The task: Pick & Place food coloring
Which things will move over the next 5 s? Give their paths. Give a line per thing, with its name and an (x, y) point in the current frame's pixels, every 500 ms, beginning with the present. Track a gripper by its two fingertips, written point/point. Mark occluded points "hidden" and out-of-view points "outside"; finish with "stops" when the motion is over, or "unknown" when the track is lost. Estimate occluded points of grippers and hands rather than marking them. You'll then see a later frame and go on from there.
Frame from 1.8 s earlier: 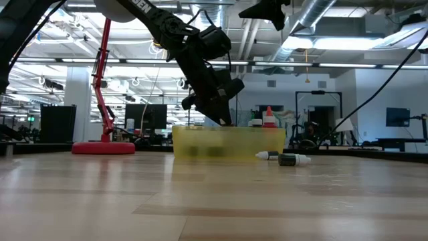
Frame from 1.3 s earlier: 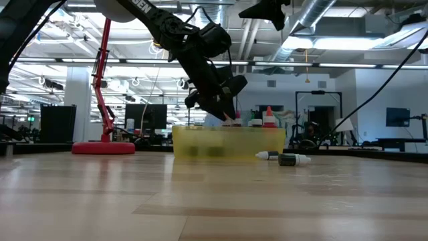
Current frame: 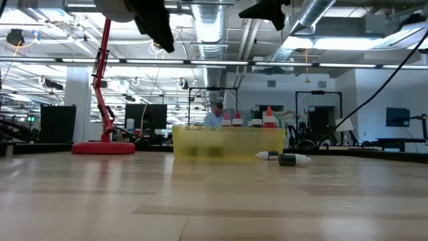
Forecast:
dark green food coloring bottle: (294, 160) (294, 160) (294, 160) (294, 160) (294, 160) (294, 160) (294, 160) (294, 158) (292, 154) (270, 108) (238, 40)
robot's left gripper: (172, 52)/(171, 46) (145, 58)/(143, 49) (131, 64)/(126, 56) (145, 73)/(144, 66) (153, 82)/(155, 75) (154, 81)/(156, 74) (154, 81)/(156, 74) (154, 82)/(156, 74) (156, 78)/(158, 71) (169, 59)/(170, 54) (185, 7)/(181, 1)
robot's right gripper: (235, 0)/(239, 16) outside/(237, 12) outside/(235, 5) (224, 3)/(225, 21) (296, 54)/(283, 70) (299, 124)/(292, 127) (299, 135)/(294, 140) (303, 170)/(297, 170) (303, 163)/(302, 163) (282, 119)/(281, 121) (242, 37)/(242, 42)

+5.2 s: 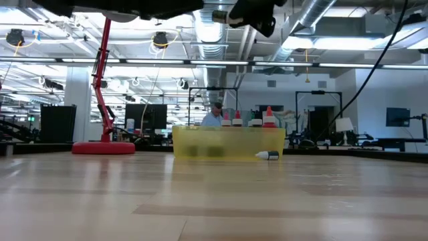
dark green food coloring bottle: (227, 17) (231, 14) (235, 11) (237, 7) (243, 4) (251, 3) (259, 2) (261, 3) stops
robot's left gripper: (204, 3)/outside (232, 13)/(232, 17) (233, 13)/(233, 14) (234, 8)/(233, 7) outside outside (257, 5)/(258, 0) (258, 6)/(259, 1) (257, 7)/(258, 2) (257, 6)/(258, 1) outside
robot's right gripper: (233, 21)/(233, 25) (239, 14)/(238, 20) (241, 14)/(240, 20) (248, 4)/(246, 22) outside outside (290, 23)/(279, 27) (271, 43)/(265, 42) (273, 8)/(263, 12) outside outside/(258, 1)

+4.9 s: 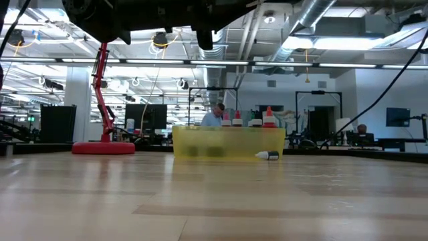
dark green food coloring bottle: (263, 1) (263, 1) (261, 3) (260, 26) (260, 73) (252, 109) (251, 126) (251, 137) (251, 141) stops
robot's left gripper: outside outside (255, 3)/outside (250, 27)/(258, 6) (221, 109)/(235, 101) (171, 120)/(182, 117) (133, 108)/(142, 105) stops
robot's right gripper: outside/(259, 0) outside/(258, 3) (260, 0)/(259, 2) (263, 23)/(262, 24) (264, 68)/(264, 69) (253, 106)/(253, 105) (254, 131)/(254, 130) (253, 139)/(252, 139) (251, 144)/(250, 144) (250, 144)/(250, 143) (250, 124)/(250, 124)

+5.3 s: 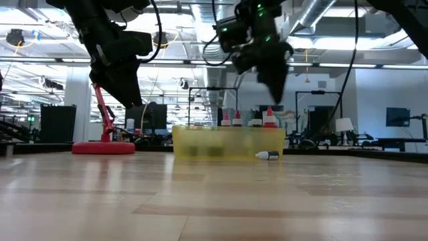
dark food coloring bottle: hidden hidden hidden hidden hidden hidden hidden (318, 108) (249, 116) (243, 130) (239, 140)
robot's left gripper: (131, 108)/(139, 106) (132, 108)/(140, 106) (142, 103)/(151, 99) (150, 99)/(161, 91) (146, 95)/(155, 85) (144, 93)/(153, 82) (145, 93)/(154, 83) (135, 99)/(138, 91) (130, 102)/(131, 97) stops
robot's right gripper: (278, 103)/(276, 105) (344, 49)/(338, 62) outside outside outside outside outside (300, 94)/(299, 96) (250, 115)/(251, 114) (242, 129)/(241, 128) (235, 134)/(234, 133)

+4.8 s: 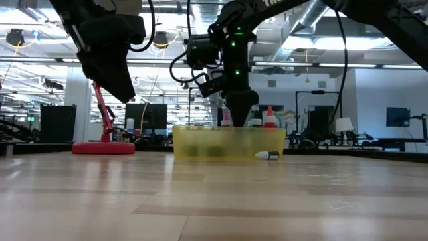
robot's right gripper: (239, 133)/(238, 132) (236, 141)/(235, 140) (239, 147)/(237, 145) (238, 147)/(235, 146) (236, 147)/(233, 145) (238, 143)/(232, 140) (259, 104)/(255, 104) (283, 70)/(276, 79) (284, 138)/(279, 139) (275, 148)/(271, 147) (271, 152)/(269, 149)

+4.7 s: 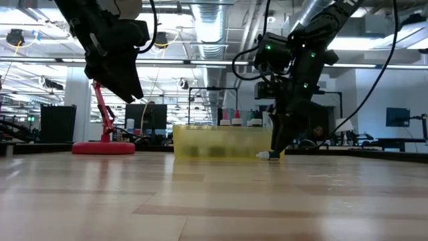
blue food coloring bottle: (269, 155) (270, 155) (272, 155) (273, 155) (273, 155) (274, 155) (274, 155) (275, 143) (237, 66) (227, 45) (218, 23)
robot's left gripper: (132, 102)/(140, 98) (132, 102)/(140, 98) (132, 102)/(140, 98) (132, 102)/(140, 99) (131, 103)/(138, 99) (129, 104)/(136, 101) (129, 104)/(134, 101) (142, 97)/(146, 94) (199, 36)/(197, 36) (210, 8)/(206, 14) outside/(209, 5)
robot's right gripper: (277, 152)/(273, 150) (272, 152)/(270, 150) (281, 161)/(278, 157) (287, 150)/(286, 148) (277, 148)/(284, 148) (272, 157)/(285, 156) (272, 164)/(281, 163) (277, 150)/(278, 151) (240, 70)/(239, 74) (220, 24)/(218, 29) (213, 10)/(212, 15)

